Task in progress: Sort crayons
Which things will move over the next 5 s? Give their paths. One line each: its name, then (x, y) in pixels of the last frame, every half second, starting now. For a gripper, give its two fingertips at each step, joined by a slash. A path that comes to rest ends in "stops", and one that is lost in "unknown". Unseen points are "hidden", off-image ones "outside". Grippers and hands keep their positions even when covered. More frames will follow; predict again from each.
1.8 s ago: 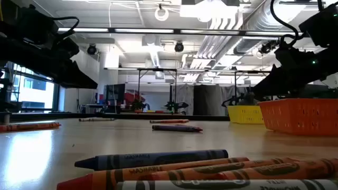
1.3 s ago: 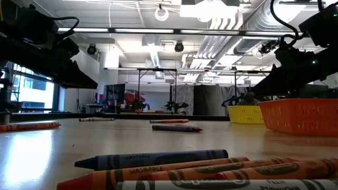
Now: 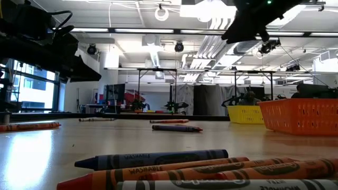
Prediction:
red crayon: (189, 127) (189, 127) (189, 127) (189, 127) (189, 127) (190, 127) (192, 127) (193, 127) (199, 100) (205, 66) (212, 38)
robot's left gripper: (100, 79)/(101, 77) (100, 79)/(101, 77) (100, 79)/(101, 78) (99, 82)/(100, 80) (98, 84)/(100, 81) (98, 84)/(100, 81) (98, 84)/(100, 81) (98, 84)/(100, 82) (97, 86)/(99, 84) stops
robot's right gripper: (221, 40)/(226, 43) (200, 59)/(205, 62) (195, 94)/(202, 97) (169, 95)/(177, 101) (177, 114)/(185, 116) (182, 130)/(191, 130) (186, 131)/(192, 131) (191, 132)/(192, 132) (189, 107)/(189, 107) (206, 65)/(206, 65) (210, 34)/(210, 34)

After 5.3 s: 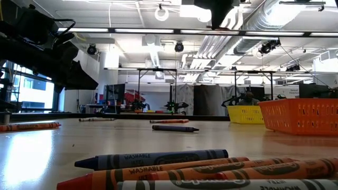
red crayon: (218, 28) (235, 59) (253, 90) (257, 98) (258, 99) hidden hidden hidden hidden hidden hidden
robot's right gripper: (216, 29)/(216, 29) (254, 60)/(254, 60) (255, 89)/(255, 89) (255, 94)/(255, 94) (254, 94)/(255, 94) (250, 95)/(255, 96) (234, 91)/(238, 93) (202, 46)/(205, 50) (161, 67)/(166, 71) (160, 103)/(165, 104) (169, 112)/(174, 113)

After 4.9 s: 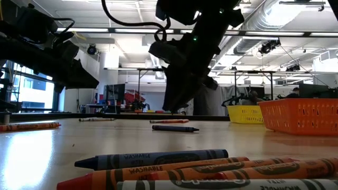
dark blue crayon: (175, 129) (175, 129) (175, 129) (178, 128) (180, 128) (189, 89) (225, 72) (269, 76) (288, 93) hidden hidden
robot's right gripper: (166, 110)/(172, 112) (170, 116)/(175, 117) (175, 126)/(180, 126) (184, 142)/(189, 140) (190, 138)/(190, 138) (190, 91)/(190, 91) (222, 55)/(223, 55) (285, 81)/(285, 81) (307, 96)/(307, 96) (316, 100)/(316, 100) (313, 100)/(316, 101)

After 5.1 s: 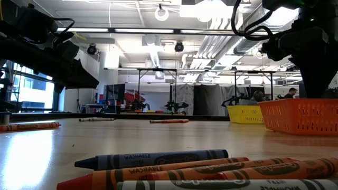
red crayon: (179, 121) (179, 121) (179, 121) (179, 121) (179, 121) (179, 121) (179, 121) (179, 121) (182, 121) (184, 121) (191, 117)
red crayon: hidden hidden hidden hidden hidden hidden hidden hidden (161, 120) (154, 119) (146, 119)
robot's right gripper: (313, 100)/(317, 101) (239, 48)/(243, 52) (206, 66)/(212, 67) (182, 98)/(188, 100) (185, 99)/(191, 101) (181, 104)/(187, 104) (180, 117)/(186, 117) (183, 117)/(189, 117) (182, 121)/(188, 121) (184, 123)/(190, 123) (190, 122)/(191, 122)

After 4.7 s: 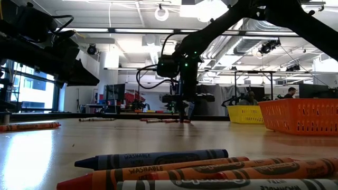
red crayon: (184, 121) (195, 114) (192, 78) (218, 79) (245, 81) (255, 93) hidden hidden hidden hidden hidden
red crayon: (149, 119) (144, 119) stops
robot's right gripper: (185, 124)/(190, 123) (193, 114)/(193, 114) (192, 77)/(192, 77) (216, 73)/(216, 73) (241, 80)/(242, 80) (255, 91)/(256, 91) (257, 96)/(257, 96) (256, 95)/(257, 95) (253, 96)/(258, 97) (220, 71)/(223, 74) (193, 76)/(197, 77)

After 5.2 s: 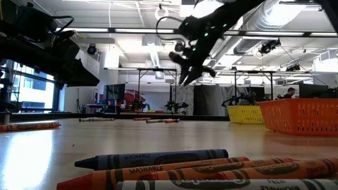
robot's right gripper: (180, 84)/(183, 86) (177, 105)/(181, 106) (177, 110)/(181, 111) (175, 110)/(178, 111) (167, 117)/(172, 119) (166, 113)/(172, 116) (166, 116)/(172, 118) (166, 118)/(172, 120) (167, 117)/(172, 119) (181, 104)/(186, 105) (178, 115)/(183, 116)

